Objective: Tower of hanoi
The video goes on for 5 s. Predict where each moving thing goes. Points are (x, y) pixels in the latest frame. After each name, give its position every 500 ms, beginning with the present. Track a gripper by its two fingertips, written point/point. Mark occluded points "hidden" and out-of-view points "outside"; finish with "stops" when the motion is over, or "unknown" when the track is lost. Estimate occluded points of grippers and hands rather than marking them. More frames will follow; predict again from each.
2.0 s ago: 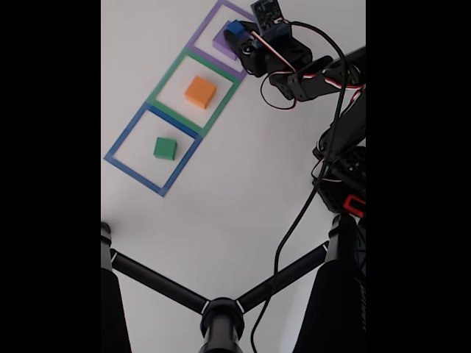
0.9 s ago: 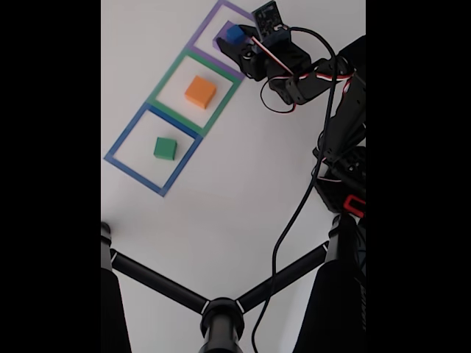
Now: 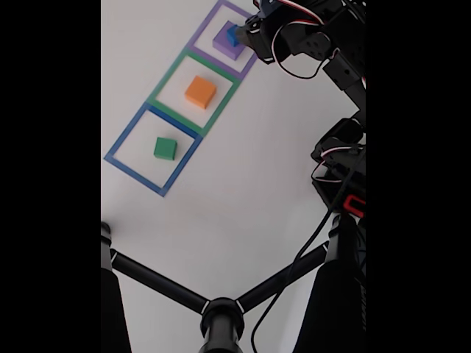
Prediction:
black robot gripper: (237, 32)/(250, 19) (227, 68)/(238, 49) (217, 105)/(226, 79) (193, 140)/(202, 102) (179, 158)/(189, 109) (181, 166)/(190, 114) (175, 170)/(183, 119) (168, 175)/(174, 125) (160, 179)/(165, 131) (157, 172)/(163, 133) (158, 161)/(164, 133)

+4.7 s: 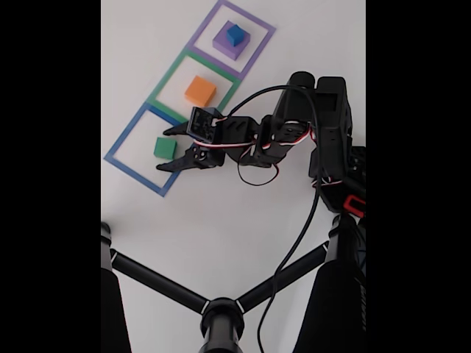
green cube: (166, 149) (166, 145) (166, 147) (180, 138) (203, 118) (228, 96) (253, 74) (236, 77) (218, 80) (204, 83) (204, 86)
black robot gripper: (157, 167)/(163, 133) (159, 157)/(165, 133) (160, 158)/(166, 135) (174, 150)/(180, 127) (197, 131)/(206, 107) (220, 110)/(233, 85) (244, 88)/(261, 63) (226, 89)/(242, 66) (208, 90)/(224, 70) (194, 92)/(209, 73) (194, 95)/(208, 76)

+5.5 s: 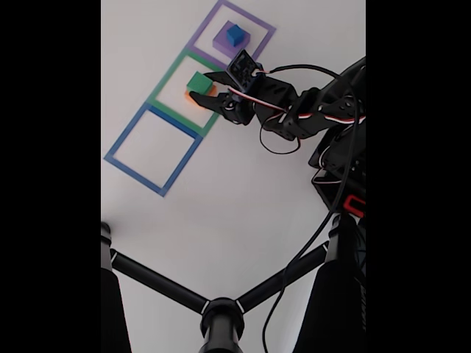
black robot gripper: (190, 93)/(205, 74) (191, 95)/(205, 76) (185, 101)/(202, 75) (202, 81)/(213, 64) (225, 63)/(234, 51) (257, 48)/(268, 34) (274, 38)/(291, 20) (235, 42)/(271, 18) (220, 41)/(257, 18) (216, 45)/(250, 23) (220, 40)/(245, 24)

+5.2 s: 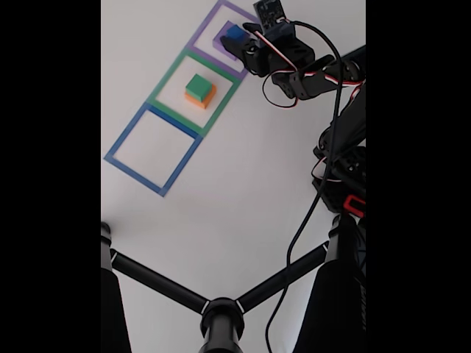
small blue cube: (235, 35) (236, 33) (235, 26) (240, 25) (250, 32) (238, 46) (212, 63) (195, 73) (195, 72) (198, 76) (198, 80)
black robot gripper: (221, 38)/(244, 25) (226, 35)/(242, 26) (224, 29)/(241, 18) (230, 31)/(247, 16) (240, 43)/(258, 23) (228, 56)/(245, 36) (202, 71)/(216, 53) (185, 79)/(198, 62) (185, 78)/(197, 62) (189, 82)/(201, 66) (188, 86)/(201, 70)

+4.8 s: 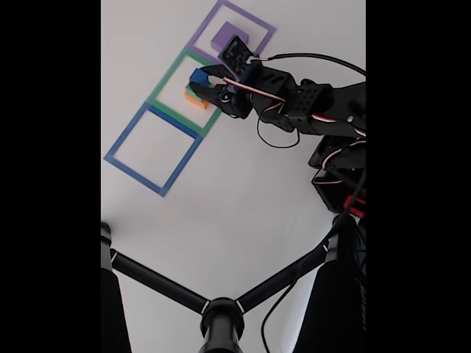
black robot gripper: (190, 84)/(202, 68) (185, 90)/(199, 71) (185, 88)/(201, 65) (210, 57)/(219, 44) (249, 40)/(260, 26) (270, 30)/(291, 10) (254, 34)/(291, 9) (226, 45)/(268, 19) (220, 51)/(262, 23) (216, 53)/(257, 24) (213, 54)/(253, 26)

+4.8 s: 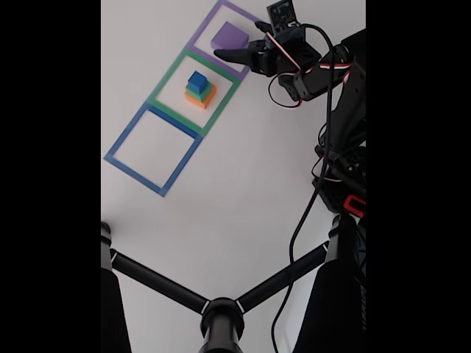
large purple block: (230, 40) (230, 40) (230, 40) (229, 41) (227, 40) (223, 34) (221, 16) (225, 10) (216, 42) (188, 86) (156, 109)
black robot gripper: (214, 52)/(255, 24) (211, 57)/(249, 29) (212, 55)/(246, 31) (213, 53)/(244, 33) (214, 52)/(243, 34) (212, 48)/(242, 30) (210, 31)/(242, 13) (216, 29)/(248, 5) (212, 69)/(240, 26) (188, 112)/(208, 60) (157, 132)/(174, 85)

